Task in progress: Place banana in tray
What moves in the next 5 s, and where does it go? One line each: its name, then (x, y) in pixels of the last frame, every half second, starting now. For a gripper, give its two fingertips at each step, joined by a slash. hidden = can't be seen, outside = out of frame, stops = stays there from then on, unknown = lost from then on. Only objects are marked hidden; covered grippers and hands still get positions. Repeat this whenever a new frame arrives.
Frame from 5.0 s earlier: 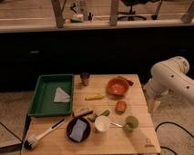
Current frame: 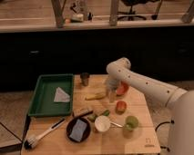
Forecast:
robot's right gripper: (111, 102)/(105, 86) (110, 102)/(104, 86) (110, 102)/(104, 87) (110, 103)/(104, 88) (110, 103)/(104, 88) (110, 103)/(104, 89) (109, 101)/(105, 90) (109, 101)/(105, 91) (108, 103)/(101, 88) (106, 102)/(98, 88) (104, 103)/(95, 89)

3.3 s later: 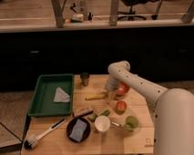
yellow banana: (95, 97) (95, 97) (95, 97) (95, 97) (94, 97) (92, 96) (90, 95) (88, 94) (86, 93) (84, 92) (82, 91)
robot's right gripper: (109, 101)/(105, 91) (109, 102)/(102, 88) (107, 102)/(99, 88) (104, 103)/(96, 89) (102, 103)/(95, 91) (97, 100)/(94, 96) (96, 99)/(95, 98) (96, 98)/(95, 97) (93, 94)/(93, 93) (88, 93)/(87, 92) (86, 91)/(85, 91)

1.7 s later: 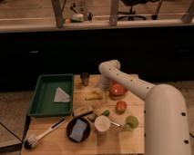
yellow banana: (95, 97) (93, 96) (91, 95) (89, 94) (87, 94) (85, 93) (83, 92) (82, 91) (80, 90) (78, 89) (76, 88)
robot's right gripper: (104, 103)/(95, 89) (98, 102)/(93, 94) (96, 98)/(95, 97) (96, 99)/(95, 98) (96, 98)/(95, 97) (92, 93)/(92, 92) (86, 92)/(86, 91) (82, 91)/(82, 90) (81, 90)/(80, 89) (78, 89)/(77, 88) (76, 88)/(75, 88)

